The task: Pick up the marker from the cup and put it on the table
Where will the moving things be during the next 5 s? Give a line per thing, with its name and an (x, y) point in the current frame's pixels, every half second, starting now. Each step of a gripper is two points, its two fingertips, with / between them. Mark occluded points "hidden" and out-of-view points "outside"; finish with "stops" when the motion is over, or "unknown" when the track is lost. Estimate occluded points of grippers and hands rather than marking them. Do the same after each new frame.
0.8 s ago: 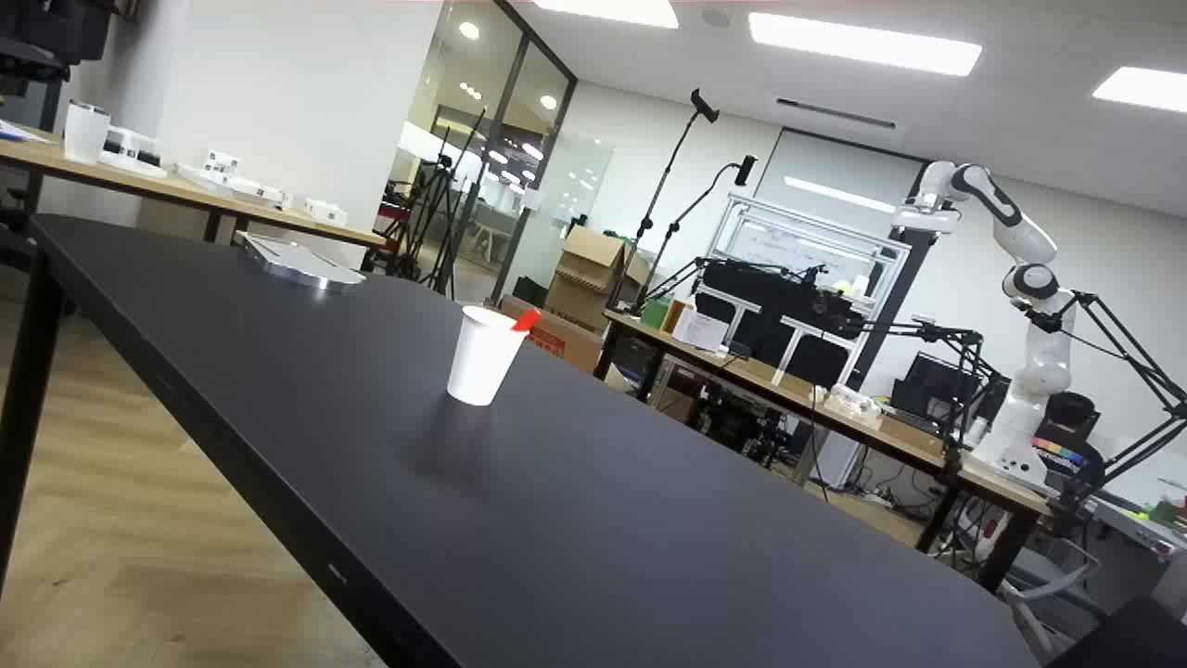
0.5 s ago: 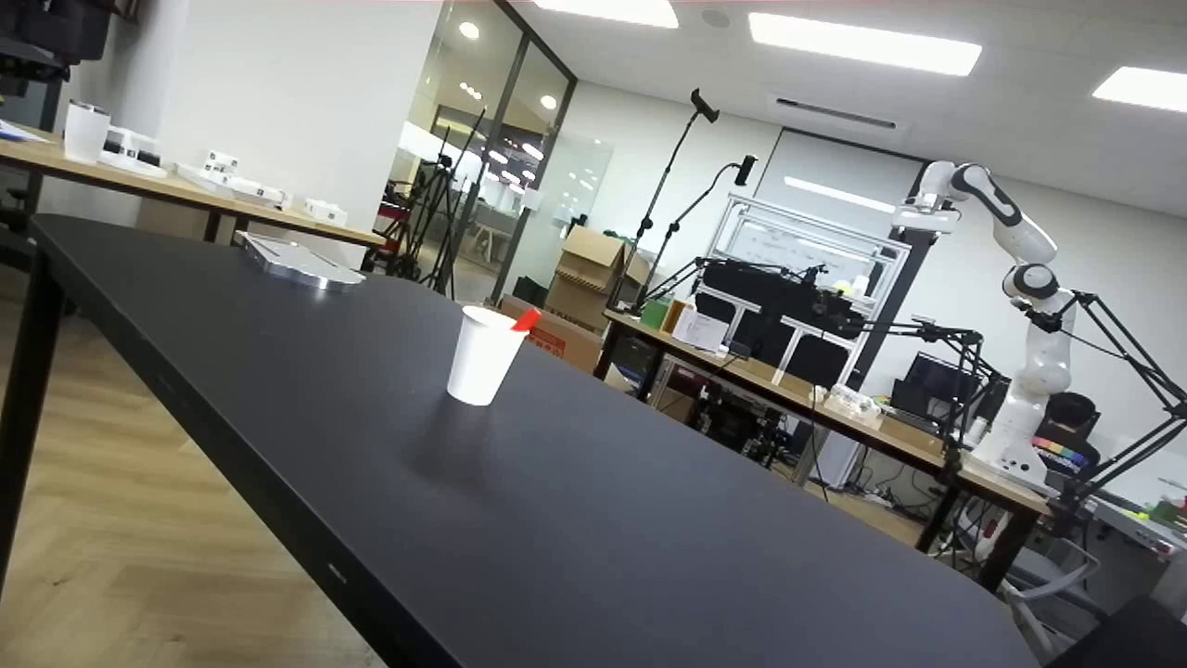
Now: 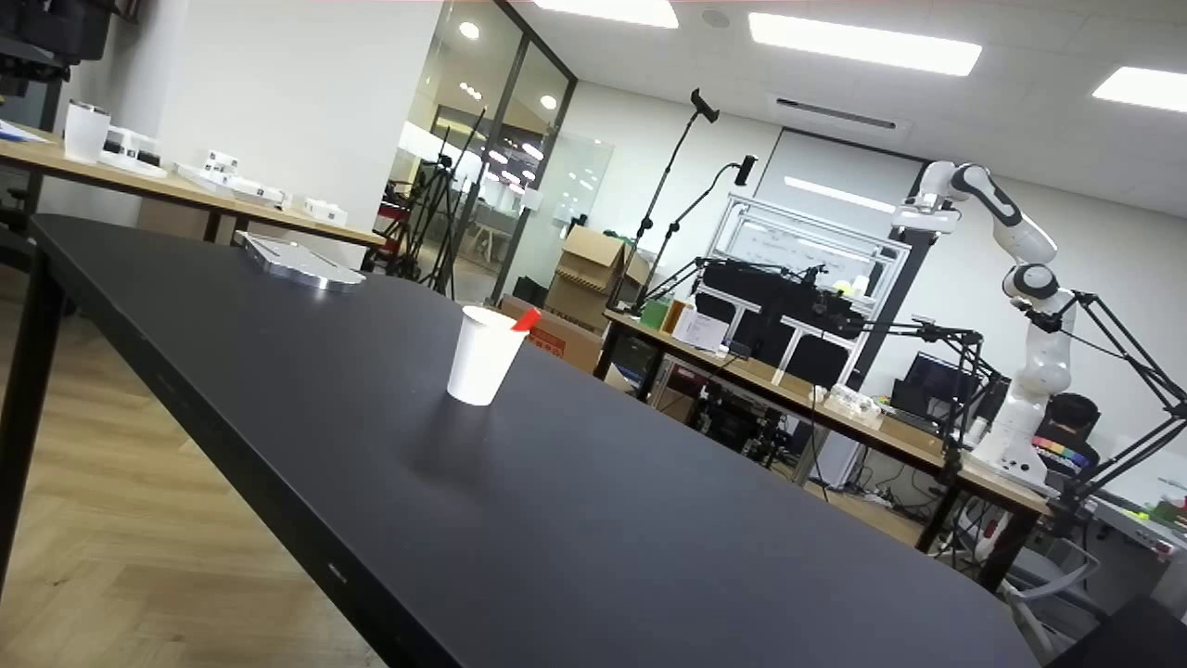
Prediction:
gripper: outside (607, 85)/(521, 55) (619, 219)/(564, 180) (629, 288)/(594, 247) (626, 293)/(601, 258) (619, 286)/(596, 250) (615, 288)/(591, 252) (592, 315)/(571, 278) (574, 330)/(557, 294) (566, 333)/(552, 298) (553, 335)/(542, 301)

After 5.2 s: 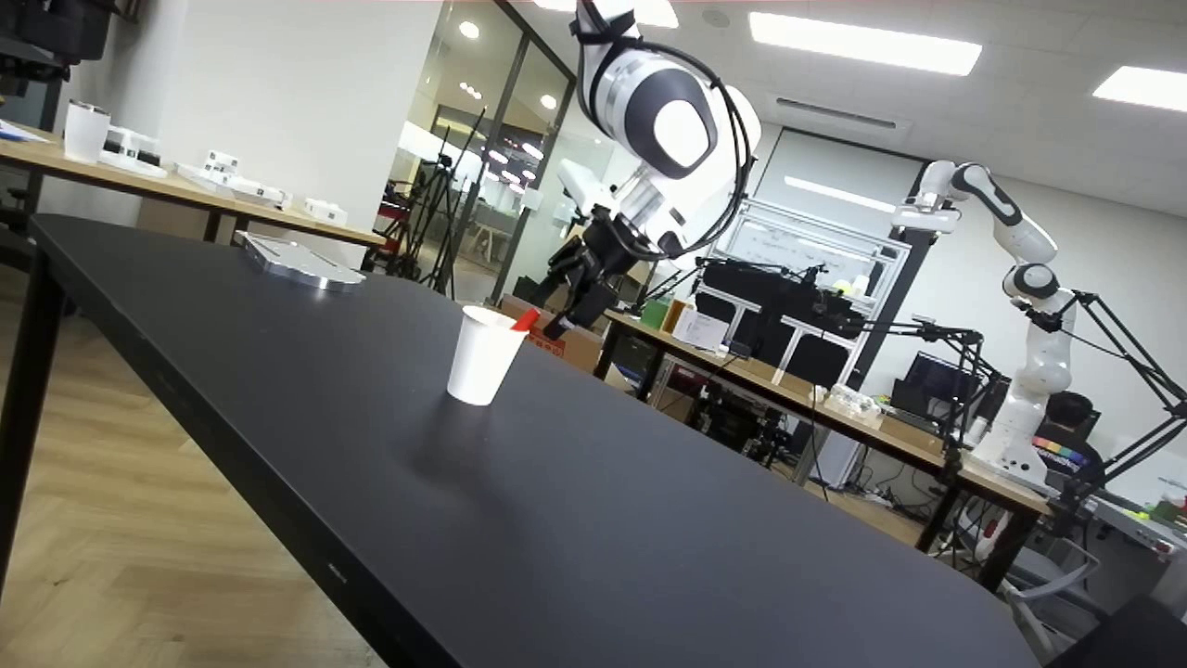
marker with red cap: (503, 349) (503, 349) (503, 345) (508, 331) (514, 317) (534, 285) (583, 266) (646, 278) (670, 347) (658, 396) (638, 418)
gripper: (548, 336)/(537, 302) (538, 336)/(531, 312) (534, 329)/(531, 321) (539, 325)/(536, 317) (544, 310)/(541, 302) (566, 271)/(563, 264) (611, 213)/(606, 206) (677, 243)/(672, 236) (697, 314)/(692, 306) (680, 376)/(675, 367) (674, 381)/(667, 369)

